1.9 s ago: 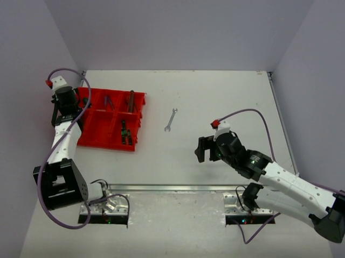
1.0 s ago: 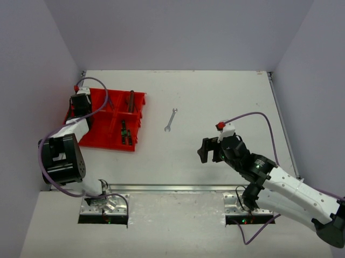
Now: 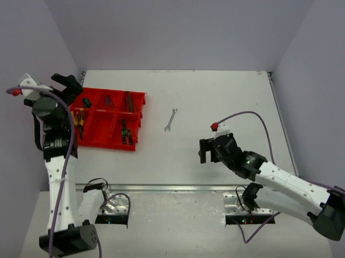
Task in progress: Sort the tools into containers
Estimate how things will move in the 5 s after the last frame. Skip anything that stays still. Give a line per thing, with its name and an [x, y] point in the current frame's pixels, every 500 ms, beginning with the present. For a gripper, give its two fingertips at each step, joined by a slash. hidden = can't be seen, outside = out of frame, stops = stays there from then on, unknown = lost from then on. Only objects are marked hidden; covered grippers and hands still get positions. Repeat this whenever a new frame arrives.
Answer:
large silver wrench: hidden hidden hidden [222, 140] [220, 141] [210, 152] [199, 145] [181, 147] [176, 142] [164, 129] hidden
left gripper: [54, 77]/[81, 89] [85, 103]/[111, 105] [95, 112]/[119, 118] [104, 120]/[126, 129] [105, 120]/[128, 129] [113, 119]/[137, 131] [123, 121]/[150, 134] [148, 123]/[171, 138] [161, 125]/[174, 134] [162, 118]/[165, 121] [103, 110]/[107, 112]
right gripper: [203, 162]/[215, 162] [202, 154]/[213, 153] [212, 145]/[219, 144] [220, 138]/[224, 137] [218, 140]/[222, 139] [208, 150]/[212, 149] [197, 144]/[201, 146] [179, 146]/[182, 149] [175, 148]/[186, 150] [176, 150]/[193, 150] [197, 150]/[210, 150]

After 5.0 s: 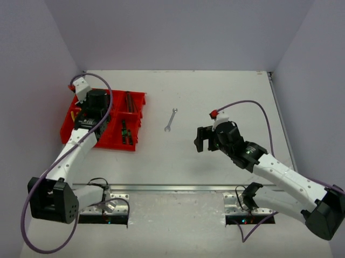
small silver wrench: [171, 120] [171, 120] [171, 120] [171, 120] [172, 120] [174, 122] [181, 137] [174, 138] [166, 140] [164, 133] hidden
left gripper: [99, 110]/[103, 111] [100, 115]/[104, 115] [93, 88]/[110, 105] [103, 108]/[118, 125] [110, 114]/[125, 130] [116, 116]/[132, 130] [124, 117]/[145, 130] [140, 121]/[163, 135] [144, 119]/[168, 133] [161, 125]/[164, 130] [105, 113]/[109, 114]
right gripper: [198, 150]/[211, 150] [199, 154]/[213, 154] [195, 150]/[208, 151] [171, 127]/[194, 132] [168, 121]/[183, 124] [173, 123]/[177, 123] [179, 139]/[183, 139] [174, 140]/[177, 141] [166, 142]/[169, 145] [163, 149]/[179, 147] [189, 153]/[204, 152]

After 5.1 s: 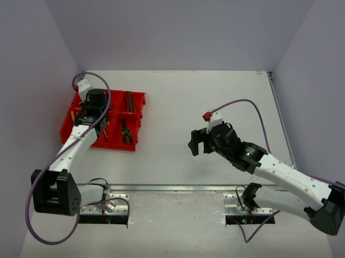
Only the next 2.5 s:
left gripper: [98, 112]/[102, 112] [98, 117]/[102, 117] [95, 117]/[110, 118] [92, 115]/[109, 121] [90, 119]/[108, 125] [88, 128]/[106, 129]
right gripper: [193, 154]/[208, 152] [193, 156]/[207, 154] [197, 154]/[211, 152] [207, 148]/[219, 147] [224, 147]/[236, 148] [244, 150]/[258, 154]

